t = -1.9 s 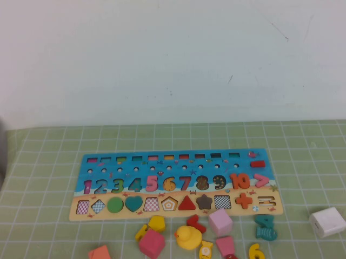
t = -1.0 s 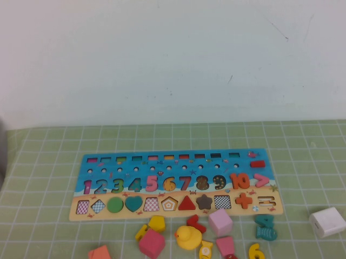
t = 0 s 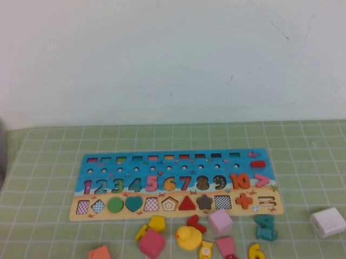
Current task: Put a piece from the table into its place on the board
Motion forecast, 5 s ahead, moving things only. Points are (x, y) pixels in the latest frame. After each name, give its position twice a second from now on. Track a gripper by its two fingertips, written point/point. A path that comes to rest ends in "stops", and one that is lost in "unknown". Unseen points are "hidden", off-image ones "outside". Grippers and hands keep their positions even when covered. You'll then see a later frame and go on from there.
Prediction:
yellow number 6 piece: (256, 252) (256, 252) (256, 252) (256, 252) hidden hidden (256, 252) hidden hidden (222, 208) (180, 189)
robot's right gripper: outside outside outside outside (283, 250)/(283, 250) outside (244, 257)/(268, 249) (249, 255)/(273, 247) (249, 255)/(264, 252) (228, 221)/(242, 215) (167, 188)/(180, 184)

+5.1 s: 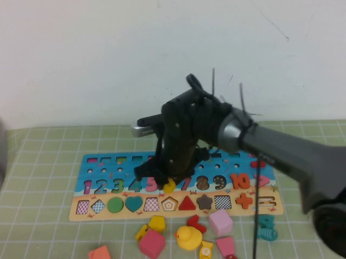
robot's right gripper: (160, 186)/(173, 183) (161, 188)/(174, 186) (163, 184)/(175, 183) (161, 183)/(175, 182) (159, 183)/(177, 181) (171, 132)/(173, 131) (126, 73)/(127, 73) (154, 80)/(154, 80) (261, 140)/(261, 140) outside outside

